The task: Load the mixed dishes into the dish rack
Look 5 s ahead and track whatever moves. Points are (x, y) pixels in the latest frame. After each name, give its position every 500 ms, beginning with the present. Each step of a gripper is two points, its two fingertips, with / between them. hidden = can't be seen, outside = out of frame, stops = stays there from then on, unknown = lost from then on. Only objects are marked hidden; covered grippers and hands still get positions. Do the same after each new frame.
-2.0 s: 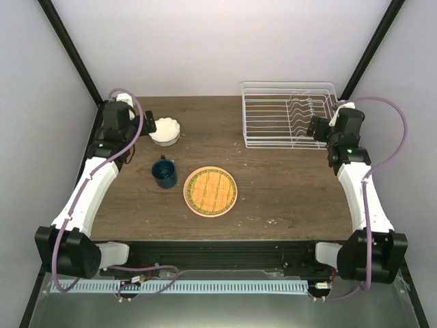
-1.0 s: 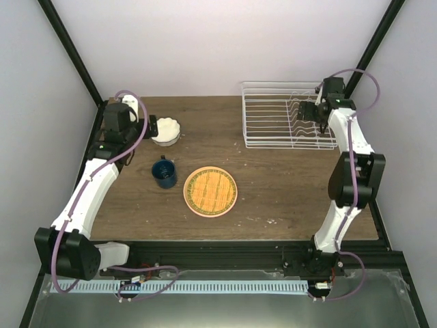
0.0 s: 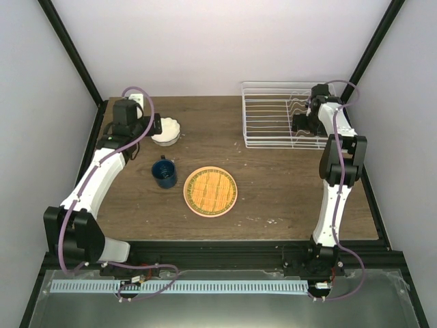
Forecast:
white wire dish rack: (290, 117) (275, 116) (261, 124) (257, 137) (256, 140) stops
robot's left gripper: (132, 117)/(159, 116) (135, 117)/(161, 117) (137, 118)/(163, 118) (140, 118)/(165, 118) (140, 118)/(165, 118) (140, 118)/(165, 118) (139, 118)/(165, 118) (139, 118)/(165, 118) (151, 121)/(175, 123) (178, 112)/(200, 114) (185, 118)/(205, 120)
robot's right gripper: (294, 130)/(317, 133) (280, 134)/(302, 135) (262, 147)/(284, 147) (259, 163)/(282, 160) (260, 166)/(283, 161) (261, 154)/(284, 149) (260, 159)/(284, 153) (260, 151)/(284, 146) (272, 123)/(299, 120) (298, 120)/(323, 122) (290, 127)/(314, 128)

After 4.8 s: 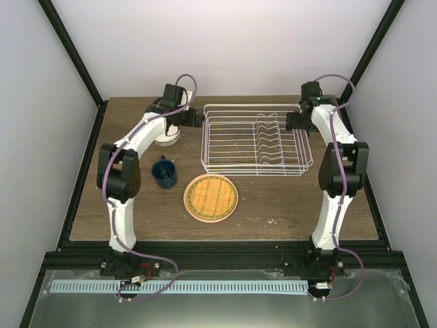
robot's left gripper: (182, 116)/(203, 118) (188, 114)/(208, 117) (192, 112)/(211, 114) (186, 108)/(206, 109) (183, 107)/(203, 106) (182, 108)/(202, 107) (173, 84)/(195, 85) (126, 91)/(150, 88) (132, 123)/(154, 119) (138, 139)/(158, 136) (149, 139)/(157, 137)
robot's right gripper: (292, 127)/(316, 128) (289, 124)/(312, 125) (287, 114)/(310, 116) (285, 107)/(307, 110) (284, 104)/(305, 107) (277, 115)/(300, 116) (282, 98)/(307, 98) (275, 96)/(301, 94) (261, 108)/(285, 107) (262, 111)/(287, 111) (263, 113)/(287, 113)

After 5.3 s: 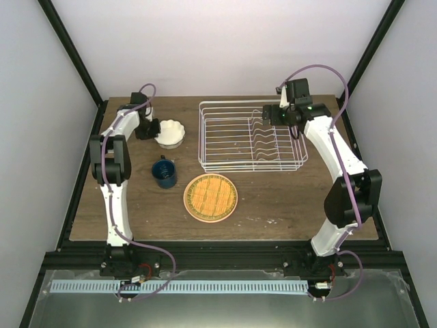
white scalloped bowl: (169, 134) (170, 141) (182, 115) (193, 117) (202, 120) (206, 122) (208, 124) (209, 126) (214, 124) (226, 114) (226, 112)
robot's left gripper: (154, 136)/(155, 136) (156, 143)/(157, 143) (155, 105)/(156, 105) (178, 115)/(179, 115) (188, 117)/(189, 117) (192, 118)/(193, 118) (194, 123)/(198, 123) (191, 124)/(206, 124) (179, 121)/(198, 122) (157, 111)/(178, 111) (156, 117)/(177, 117)
robot's right gripper: (263, 115)/(287, 115) (251, 110)/(273, 111) (222, 115)/(237, 114) (214, 115)/(226, 113) (211, 120)/(222, 119) (211, 122)/(216, 122) (213, 123)/(218, 123) (213, 124)/(218, 124) (217, 122)/(223, 121) (231, 114)/(241, 111) (222, 116)/(231, 108)

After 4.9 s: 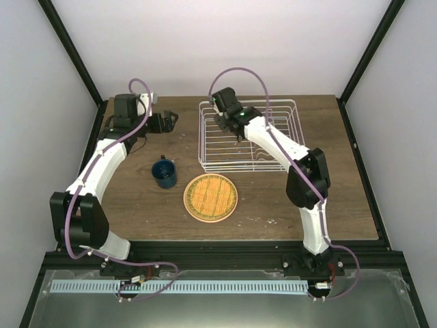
white scalloped bowl: (227, 112) (225, 114) (228, 122) (225, 117) (225, 117) stops
robot's left gripper: (156, 116)/(177, 116) (154, 121)/(176, 121) (153, 122)/(174, 123) (152, 122)/(174, 123) (160, 123)/(181, 124) (187, 106)/(208, 112) (201, 103)/(220, 110) (201, 105)/(220, 112) (205, 107)/(220, 113) (210, 108)/(221, 112) (213, 112)/(214, 112)
robot's right gripper: (224, 117)/(233, 110) (224, 114)/(230, 106) (227, 116)/(229, 110) (225, 118)/(228, 112) (224, 107)/(231, 100) (252, 105)/(261, 103) (254, 109)/(263, 107) (254, 109)/(264, 107) (255, 109)/(265, 107) (257, 114)/(266, 112) (256, 115)/(266, 113)

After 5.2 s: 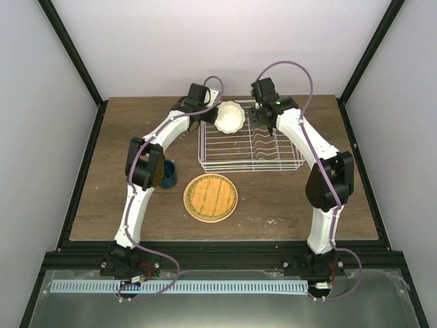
white scalloped bowl: (229, 117) (224, 119) (223, 120) (226, 120) (228, 121) (232, 122) (227, 116) (225, 116) (227, 121) (227, 127) (225, 130)
robot's left gripper: (213, 112)/(214, 113) (212, 121)/(213, 121) (209, 116)/(210, 117) (213, 117)/(213, 117) (215, 118)/(215, 118) (203, 110)/(216, 113) (170, 98)/(191, 102) (148, 105)/(171, 107) (145, 110)/(168, 111) stops
robot's right gripper: (256, 117)/(266, 115) (253, 119)/(270, 119) (235, 119)/(249, 119) (232, 123)/(242, 124) (234, 124)/(239, 125) (236, 127)/(242, 128) (230, 113)/(240, 110) (224, 124)/(232, 116) (231, 127)/(235, 118) (229, 130)/(232, 121) (226, 134)/(229, 124)

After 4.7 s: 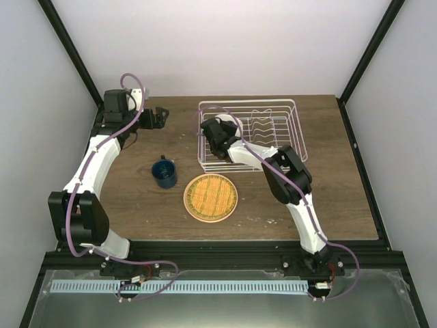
white scalloped bowl: (227, 128) (225, 132) (222, 135) stops
dark blue mug: (165, 173) (165, 173) (165, 173) (165, 173) (165, 173) (165, 173) (165, 173) (165, 173) (167, 173) (163, 164) (165, 150)
robot's left gripper: (146, 111)/(168, 112) (147, 111)/(168, 112) (147, 112)/(168, 113) (141, 119)/(164, 119) (125, 146)/(150, 141) (132, 182)/(156, 174) (140, 186)/(163, 175) (153, 180)/(163, 174) (159, 180)/(163, 178) (152, 172)/(154, 172) (151, 145)/(153, 145)
robot's right gripper: (228, 131)/(231, 122) (224, 139)/(228, 126) (221, 151)/(228, 130) (219, 145)/(229, 123) (219, 112)/(239, 94) (214, 110)/(236, 96) (219, 122)/(241, 108) (219, 122)/(240, 108) (219, 122)/(241, 108) (211, 118)/(232, 106) (196, 125)/(211, 122)

